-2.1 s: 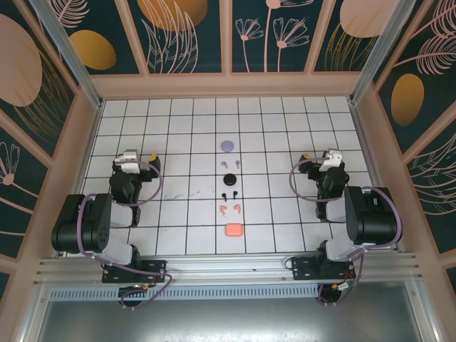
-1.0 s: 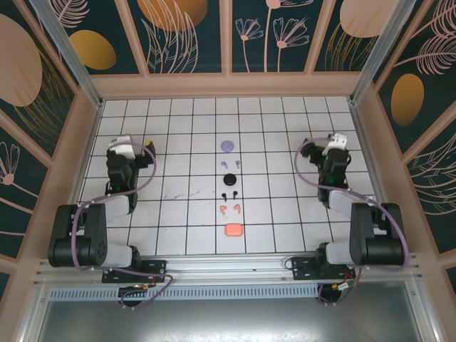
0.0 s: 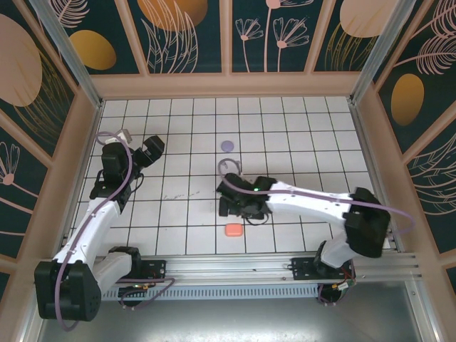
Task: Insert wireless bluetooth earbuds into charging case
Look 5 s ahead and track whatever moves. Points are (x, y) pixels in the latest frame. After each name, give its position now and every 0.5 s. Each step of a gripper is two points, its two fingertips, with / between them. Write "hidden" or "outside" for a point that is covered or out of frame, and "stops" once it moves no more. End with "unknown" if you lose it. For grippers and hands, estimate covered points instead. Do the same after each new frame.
pink charging case: (234, 229) (234, 229) (234, 229) (234, 230) (231, 216) (228, 171) (226, 138) (216, 139) (212, 137) (211, 136) (216, 135)
robot's left gripper: (141, 152)/(158, 139) (141, 154)/(158, 142) (141, 155)/(159, 142) (141, 155)/(159, 142) (147, 157)/(162, 144) (156, 152)/(168, 143) (189, 151)/(199, 148) (206, 145)/(213, 144) (208, 141)/(214, 140) (210, 138)/(212, 138) (213, 138)/(214, 138)
robot's right gripper: (225, 209)/(249, 210) (219, 223)/(243, 221) (223, 228)/(246, 227) (224, 228)/(242, 228) (225, 227)/(239, 227) (223, 154)/(236, 159) (219, 130)/(229, 139) (210, 131)/(220, 140) (206, 131)/(216, 140) (206, 130)/(215, 139) (211, 120)/(227, 136)

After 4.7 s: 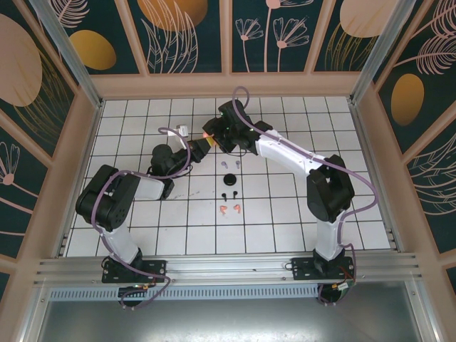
pink charging case: (211, 136) (219, 134) (226, 137) (227, 138) (227, 138) (227, 138) (227, 138) (227, 138) (228, 138) (228, 138) (229, 133)
robot's left gripper: (210, 138)/(212, 138) (216, 133)/(217, 133) (225, 137)/(227, 138) (227, 138)/(228, 139) (227, 139)/(228, 140) (226, 142)/(227, 143) (226, 139)/(226, 140) (226, 139)/(227, 140) (227, 139)/(227, 140) (228, 140)/(229, 141) (222, 138)/(230, 143)
robot's right gripper: (206, 129)/(215, 139) (229, 113)/(245, 124) (237, 139)/(250, 133) (231, 143)/(242, 138) (238, 136)/(247, 133) (240, 142)/(247, 139) (237, 140)/(241, 138) (235, 141)/(239, 140) (234, 140)/(236, 139) (234, 139)/(234, 138) (236, 135)/(236, 135)

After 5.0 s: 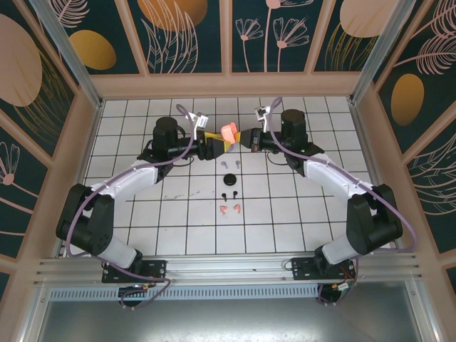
pink charging case: (229, 133) (237, 125) (239, 135) (237, 138) (234, 137) (233, 137) (232, 138) (232, 138) (224, 137) (202, 133) (183, 129)
robot's left gripper: (222, 138)/(230, 143) (216, 122)/(228, 134) (224, 134)/(231, 144) (228, 135)/(233, 143) (230, 138)/(233, 144) (231, 140)/(233, 144) (231, 141)/(233, 145) (231, 142)/(232, 144) (226, 146)/(228, 149) (201, 134)/(205, 137) (182, 133)/(186, 136)
robot's right gripper: (236, 135)/(236, 135) (245, 125)/(245, 125) (248, 136)/(248, 136) (244, 135)/(244, 135) (240, 135)/(240, 135) (238, 135)/(238, 135) (238, 135)/(238, 135) (238, 135)/(238, 135) (248, 130)/(258, 124) (234, 176)/(246, 173) (219, 196)/(233, 195)

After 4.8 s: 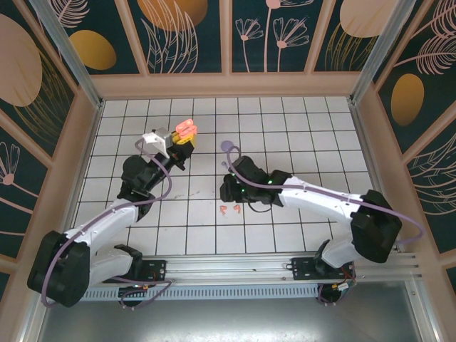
pink charging case: (187, 130) (176, 129) (166, 128) (162, 128) (163, 128) (164, 128) (164, 128) (167, 127) (181, 123) (195, 119) (199, 117)
robot's left gripper: (188, 131)/(192, 134) (168, 128)/(173, 130) (164, 128)/(169, 130) (164, 129)/(169, 130) (165, 129)/(170, 130) (165, 129)/(170, 130) (165, 129)/(171, 131) (167, 130)/(172, 132) (177, 130)/(182, 133) (195, 118)/(201, 122) (201, 116)/(207, 120)
robot's right gripper: (223, 193)/(237, 192) (212, 199)/(225, 198) (215, 206)/(228, 204) (214, 207)/(227, 205) (216, 206)/(226, 205) (218, 206)/(226, 206) (219, 206)/(223, 205) (213, 186)/(217, 186) (220, 120)/(225, 120) (217, 93)/(222, 92) (210, 99)/(215, 98)

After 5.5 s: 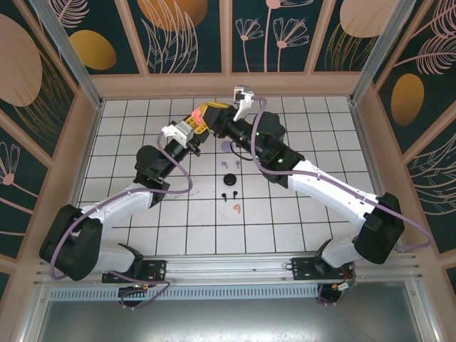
pink charging case: (200, 117) (201, 115) (202, 115) (203, 116) (204, 117) (204, 118) (202, 117) (199, 117) (191, 121) (180, 127) (178, 128)
pink earbud: hidden hidden hidden hidden hidden hidden hidden hidden (196, 120) (185, 125) (183, 126)
robot's left gripper: (203, 115)/(208, 119) (205, 114)/(209, 118) (205, 115)/(210, 119) (206, 116)/(210, 120) (206, 117)/(211, 120) (207, 118)/(211, 122) (207, 119)/(211, 122) (207, 118)/(211, 122) (194, 124)/(199, 127) (180, 128)/(186, 131) (180, 129)/(186, 132)
robot's right gripper: (204, 103)/(209, 102) (200, 107)/(204, 106) (200, 108)/(203, 107) (200, 110)/(203, 109) (200, 112)/(204, 110) (198, 113)/(206, 111) (198, 112)/(207, 111) (201, 109)/(212, 108) (236, 113)/(250, 114) (232, 180)/(246, 179) (232, 205)/(243, 201)

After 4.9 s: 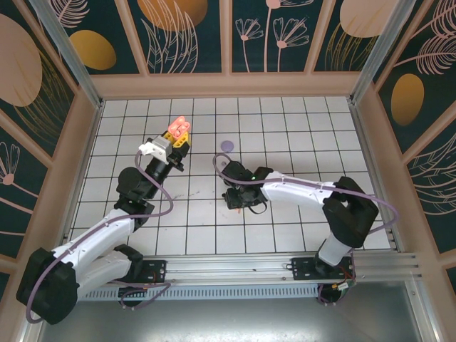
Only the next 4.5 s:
pink charging case: (178, 128) (178, 128) (180, 128) (180, 128) (180, 128) (181, 129) (187, 128) (197, 128) (200, 127) (201, 126)
pink earbud: (183, 126) (183, 126) (185, 127) (185, 127) (185, 127) (186, 127) (192, 127) (202, 127) (205, 127) (206, 126)
robot's left gripper: (180, 129)/(186, 132) (180, 129)/(186, 132) (181, 129)/(187, 132) (181, 129)/(187, 132) (181, 129)/(187, 132) (183, 130)/(188, 133) (188, 129)/(193, 133) (198, 128)/(202, 133) (204, 127)/(209, 132) (204, 126)/(209, 131)
robot's right gripper: (232, 202)/(243, 199) (233, 208)/(243, 205) (232, 207)/(240, 204) (231, 208)/(239, 205) (232, 208)/(239, 205) (232, 207)/(237, 205) (229, 185)/(234, 184) (223, 118)/(229, 116) (212, 102)/(218, 99) (207, 114)/(212, 111)

